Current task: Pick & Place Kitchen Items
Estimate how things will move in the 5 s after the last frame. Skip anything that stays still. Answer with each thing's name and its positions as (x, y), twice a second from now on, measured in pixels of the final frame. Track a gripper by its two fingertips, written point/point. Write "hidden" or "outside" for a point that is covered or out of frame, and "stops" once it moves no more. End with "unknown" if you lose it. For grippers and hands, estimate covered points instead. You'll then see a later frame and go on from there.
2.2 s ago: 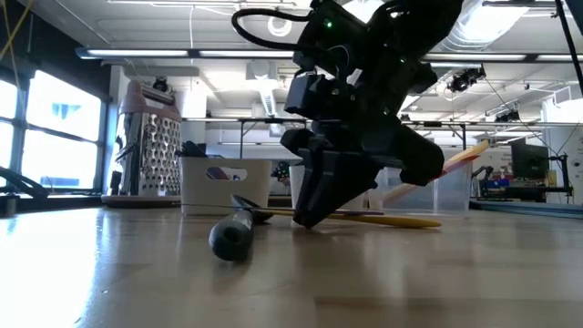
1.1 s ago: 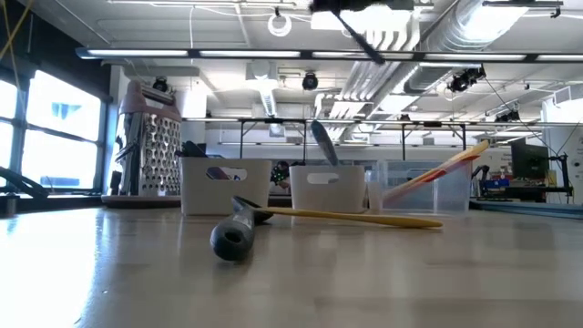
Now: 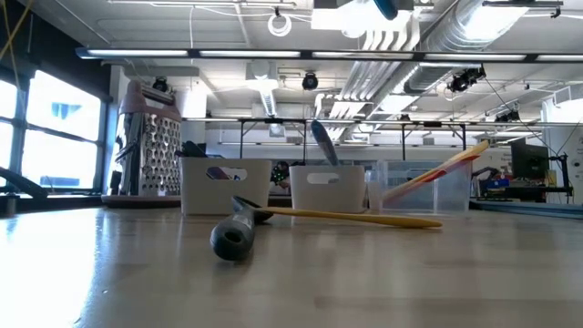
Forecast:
purple and blue knife: (384, 6) (384, 6) (384, 6) (385, 7) (389, 8) (396, 7) (397, 5) (392, 7) (374, 9) (336, 13) (280, 34)

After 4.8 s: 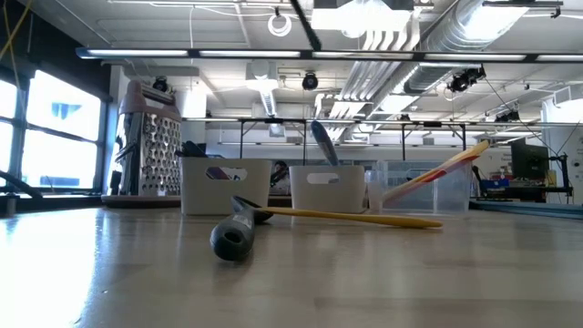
purple and blue knife: (302, 20) (247, 55) (225, 101) (240, 130) (217, 137) (205, 144) (207, 152) (208, 157) (209, 158) (218, 163) (223, 168)
robot's left gripper: outside (241, 20)/(241, 20) (226, 59)/(226, 59) (235, 85)/(235, 85) (235, 89)/(235, 89) (205, 95)/(205, 95) (214, 110)/(214, 110) (212, 121)/(212, 122) (213, 121)/(213, 125) (214, 120)/(216, 127) (227, 128)/(232, 130)

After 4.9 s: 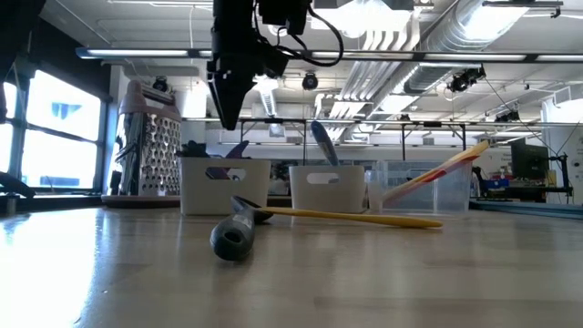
wooden spoon: (347, 218) (347, 218) (347, 218) (347, 218) (347, 218) (347, 218) (347, 218) (347, 218) (347, 218) (392, 160) (438, 101)
robot's left gripper: (227, 128)/(231, 130) (238, 108)/(245, 106) (240, 62)/(258, 39) (223, 33)/(250, 8) outside outside outside outside outside outside outside
robot's right gripper: outside outside outside outside outside/(405, 1) (358, 94)/(348, 109) (323, 148)/(322, 160) (303, 206)/(312, 204) (283, 239)/(294, 235) (298, 244)/(301, 243) (321, 195)/(322, 196)

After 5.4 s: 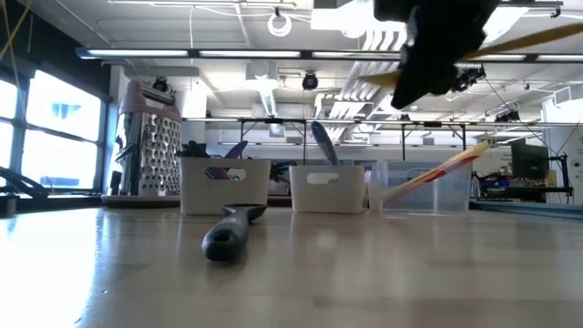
wooden spoon: (474, 55) (488, 57) (503, 58) (486, 83) (454, 118) (443, 137) (436, 158) (435, 169) stops
robot's left gripper: outside outside outside (166, 1)/outside (211, 44)/(223, 28) (230, 78)/(240, 70) (229, 78)/(239, 69) (223, 68)/(231, 56) (230, 68)/(237, 59) (249, 65)/(260, 52) (235, 62)/(262, 48)
robot's right gripper: (395, 99)/(393, 104) (486, 80)/(484, 84) (474, 102)/(475, 104) (441, 131)/(442, 132) (418, 161)/(420, 162) (409, 172)/(410, 172) (403, 186)/(405, 187) (399, 190)/(407, 191) (393, 164)/(401, 166) (388, 120)/(396, 128) (400, 56)/(404, 79)

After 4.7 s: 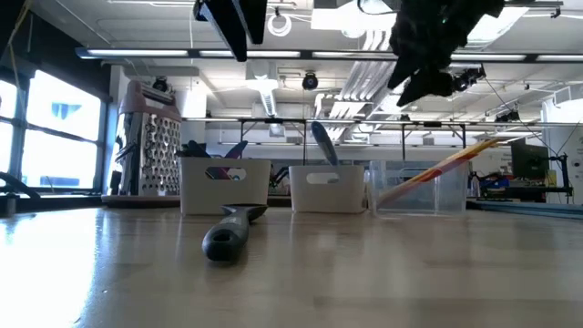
black serving spoon: (231, 231) (231, 231) (231, 231) (231, 231) (231, 231) (231, 231) (231, 231) (241, 229) (264, 212) (292, 146) (320, 80)
robot's left gripper: (245, 62)/(259, 46) (222, 68)/(255, 54) (218, 99)/(254, 85) (214, 147)/(263, 148) (230, 166)/(282, 172) (201, 176)/(252, 190) (212, 232)/(261, 242) (231, 248)/(258, 252) (226, 281)/(235, 282) (253, 248)/(262, 249) (316, 128)/(326, 127)
robot's right gripper: (389, 90)/(396, 106) (426, 39)/(424, 70) outside outside outside stops

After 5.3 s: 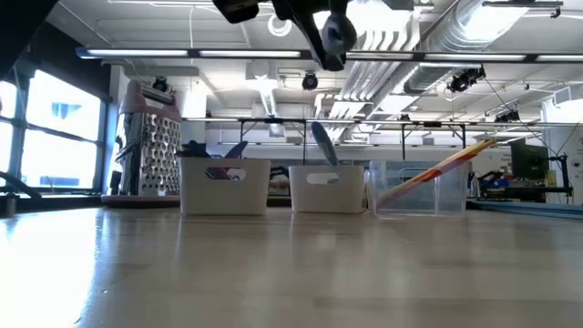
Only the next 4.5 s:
black serving spoon: (336, 40) (310, 67) (304, 90) (295, 102) (301, 128) (301, 140) (299, 148) (296, 157) stops
robot's left gripper: (330, 69)/(338, 67) (323, 78)/(328, 76) (311, 99)/(316, 97) (303, 110)/(306, 107) (316, 133)/(320, 131) (317, 139)/(320, 137) (320, 140)/(329, 132) (336, 113)/(343, 103) (310, 66)/(318, 57) (270, 46)/(271, 46)

